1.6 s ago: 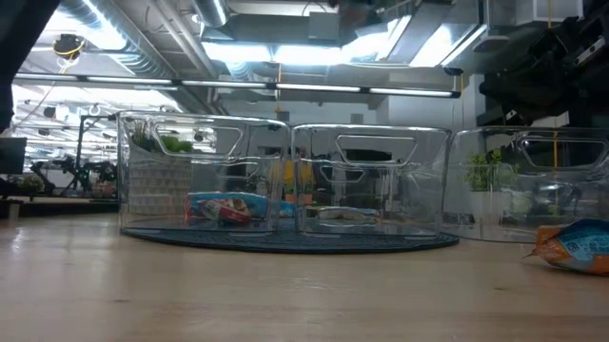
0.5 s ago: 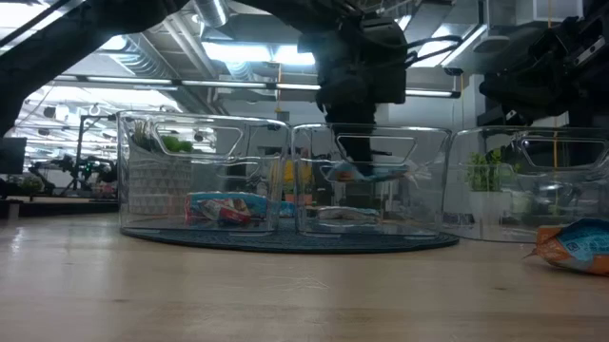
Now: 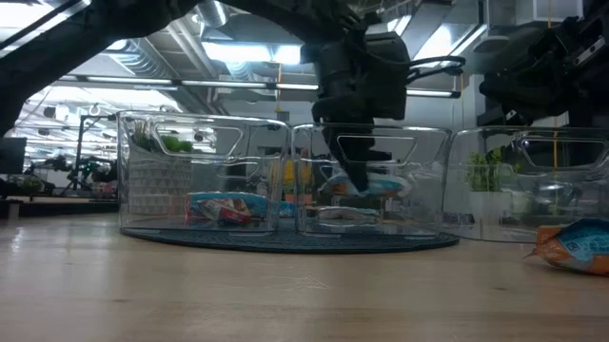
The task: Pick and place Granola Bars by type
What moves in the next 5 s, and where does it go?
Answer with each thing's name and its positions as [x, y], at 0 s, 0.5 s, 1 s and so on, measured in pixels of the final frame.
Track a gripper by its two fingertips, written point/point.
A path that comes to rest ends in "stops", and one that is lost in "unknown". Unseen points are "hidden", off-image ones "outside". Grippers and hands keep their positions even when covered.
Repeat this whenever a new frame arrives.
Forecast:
blue and orange granola bar: [364, 186] [366, 199] [367, 211] stops
robot's left gripper: [360, 188]/[359, 188] [344, 180]/[341, 178] [355, 123]/[354, 119] [345, 99]/[347, 96] [320, 50]/[321, 48] outside outside outside outside outside outside
robot's right gripper: [486, 83]/[486, 83] [486, 83]/[486, 83] [486, 83]/[486, 83] [486, 83]/[486, 84] [483, 86]/[482, 86] [483, 86]/[482, 87] [483, 86]/[483, 87] [485, 38]/[484, 39] outside outside outside

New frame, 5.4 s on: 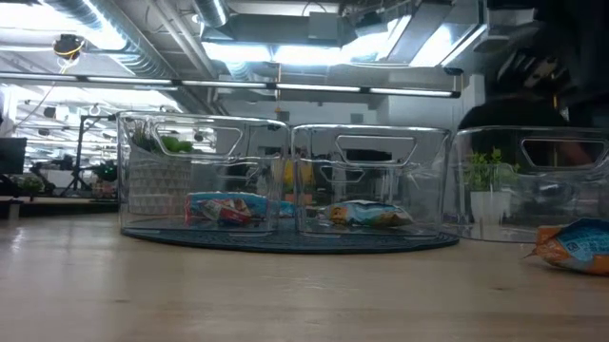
blue and orange granola bar: [582, 247] [582, 247] [585, 241] [586, 239] [583, 169] [579, 82] [561, 22] [531, 4] [497, 10] [477, 45] [473, 125]
robot's right gripper: outside outside outside outside outside outside outside/[589, 1] outside [488, 5]/[488, 7] [478, 52]/[477, 53] [471, 129]/[471, 131]

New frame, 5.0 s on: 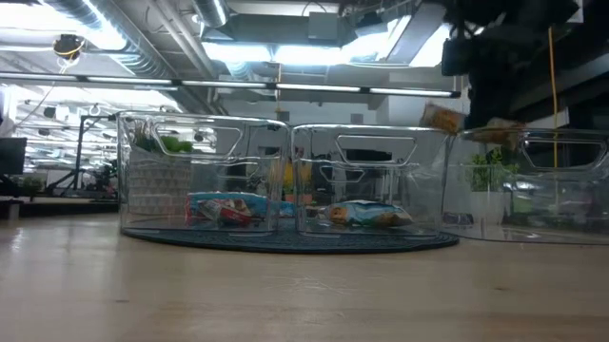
blue and orange granola bar: [473, 125] [469, 167] [464, 188] [466, 200] [470, 212] [474, 220] stops
robot's right gripper: [471, 129]/[471, 131] [467, 178]/[468, 179] [467, 203]/[467, 203] [467, 203]/[468, 204] [466, 201]/[468, 203] [464, 149]/[465, 158] [538, 42]/[522, 64] outside outside outside outside

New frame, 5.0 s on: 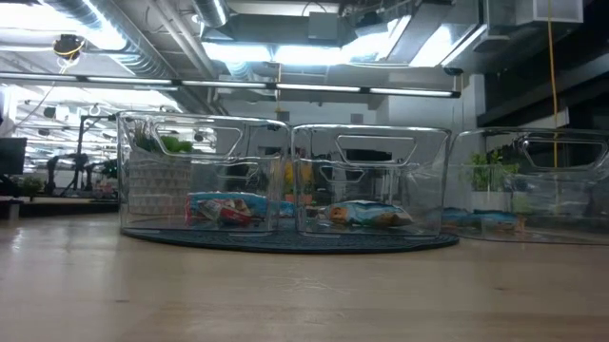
white and green granola bar: hidden hidden hidden hidden [543, 4] [501, 20] [504, 73] [507, 125] [505, 174] [499, 203] [500, 214]
robot's right gripper: outside outside outside outside outside outside [487, 50]/[486, 51] [502, 122]/[502, 123] [498, 180]/[497, 181] [492, 206]/[491, 208] [498, 202]/[497, 204]

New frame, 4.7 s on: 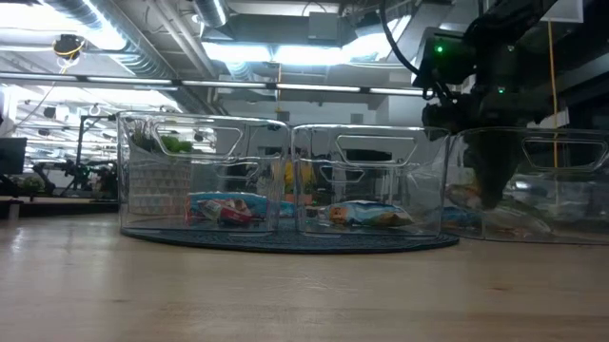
white and green granola bar: [497, 210] [502, 217] stops
dark blue granola bar: hidden hidden hidden hidden hidden hidden hidden hidden [409, 174] [394, 132] [392, 64]
robot's right gripper: [490, 205]/[489, 207] [490, 190]/[490, 193] [468, 156]/[473, 163] [444, 82]/[444, 91] [425, 80]/[427, 87] [414, 166]/[419, 169] [430, 210]/[434, 210] [432, 224]/[434, 223] [424, 196]/[424, 196] [388, 138]/[388, 139] [380, 59]/[380, 60]

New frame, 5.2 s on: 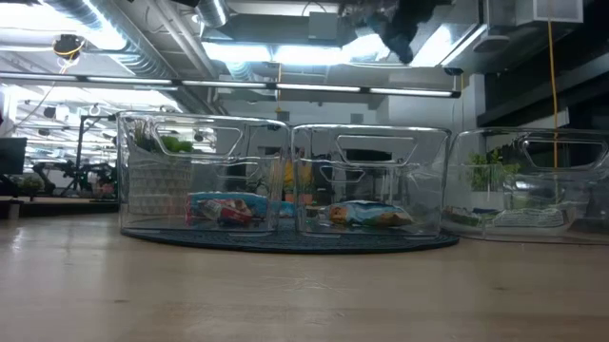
dark blue granola bar: [391, 37] [383, 56] [374, 71] [364, 71] [353, 71] [349, 97] [355, 161] [360, 195] [355, 200] [350, 205] [346, 209]
robot's left gripper: [198, 5]/[199, 3] [197, 4]/[198, 2] [195, 9]/[196, 7] [189, 17]/[190, 16] stops
robot's right gripper: [385, 36]/[385, 38] [392, 29]/[391, 31] [371, 77]/[370, 77] [355, 71]/[354, 71] [349, 60]/[348, 60] [342, 95]/[342, 96] [344, 160]/[344, 161] [355, 195]/[356, 196] [352, 191]/[356, 196] [352, 179]/[355, 187] [363, 211]/[368, 214]

